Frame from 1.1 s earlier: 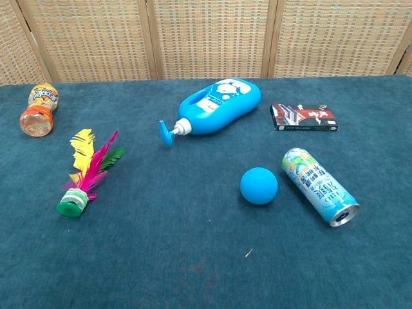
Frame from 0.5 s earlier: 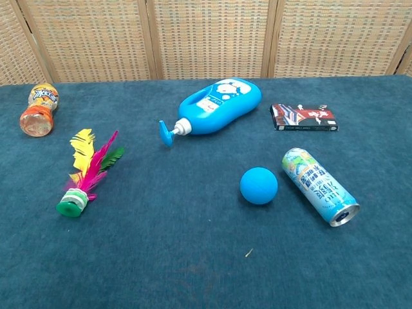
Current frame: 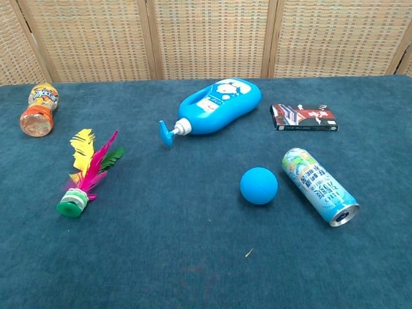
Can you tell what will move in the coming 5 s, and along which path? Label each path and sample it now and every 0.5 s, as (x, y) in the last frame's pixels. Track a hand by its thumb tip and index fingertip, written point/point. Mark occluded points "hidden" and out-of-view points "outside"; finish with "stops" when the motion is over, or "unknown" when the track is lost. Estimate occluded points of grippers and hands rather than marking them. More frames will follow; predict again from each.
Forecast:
colorful feather shuttlecock: (86, 174) (86, 174) (86, 174) (86, 174) (86, 174) (87, 173) (88, 172) (84, 163) (72, 145) (63, 128) (66, 126)
five-fingered robot hand: outside outside (15, 132)/(39, 93) (55, 138)/(80, 109) (67, 149)/(92, 123) (79, 153)/(102, 132) (88, 151)/(102, 137) (85, 139)/(89, 132) (69, 119)/(71, 111) (55, 100)/(56, 91) (50, 94)/(52, 87)

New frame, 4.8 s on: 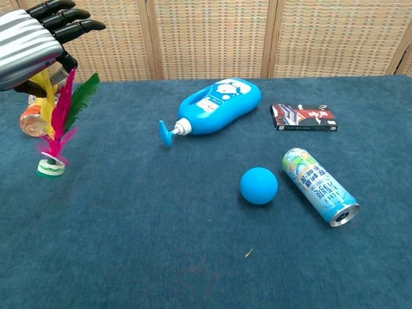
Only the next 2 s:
colorful feather shuttlecock: (62, 121) (72, 133) (66, 142) (60, 147) (55, 146)
five-fingered robot hand: (49, 89)/(50, 81) (53, 101)/(55, 97) (36, 103)/(40, 98) (18, 77)/(19, 72) (5, 38)/(1, 33)

